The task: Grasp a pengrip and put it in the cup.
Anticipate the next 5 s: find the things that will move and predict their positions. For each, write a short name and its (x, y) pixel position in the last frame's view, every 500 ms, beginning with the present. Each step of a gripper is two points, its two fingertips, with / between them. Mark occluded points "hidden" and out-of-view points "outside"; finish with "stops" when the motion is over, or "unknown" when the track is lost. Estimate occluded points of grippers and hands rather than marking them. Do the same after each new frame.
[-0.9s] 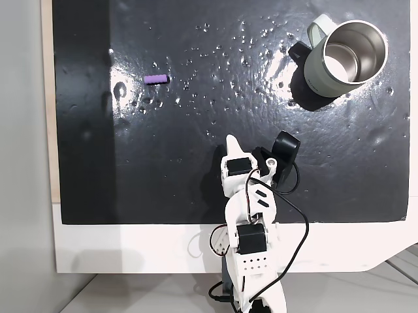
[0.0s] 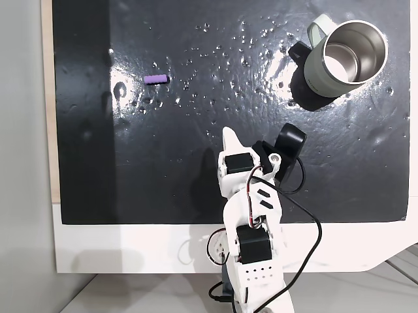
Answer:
purple pen grip: (155, 80) (155, 80) (155, 80) hidden hidden hidden hidden hidden hidden (221, 46) (292, 55)
gripper: (232, 130)/(232, 130) (209, 99)/(209, 99) (173, 81)/(173, 81) (163, 80)/(162, 66) (165, 88)/(165, 62) (164, 82)/(163, 62) (156, 79)/(156, 72) (154, 77)/(154, 76) (152, 55)/(152, 54) (208, 49)/(208, 48) (306, 59)/(307, 58)

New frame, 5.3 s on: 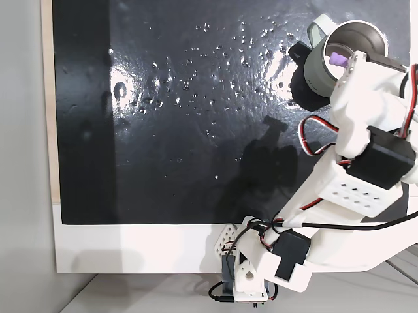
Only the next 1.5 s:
purple pen grip: (345, 62) (342, 63) (339, 65) (337, 66)
gripper: (354, 65)/(354, 63) (370, 47)/(370, 46) (367, 50)/(387, 13) (369, 57)/(398, 4)

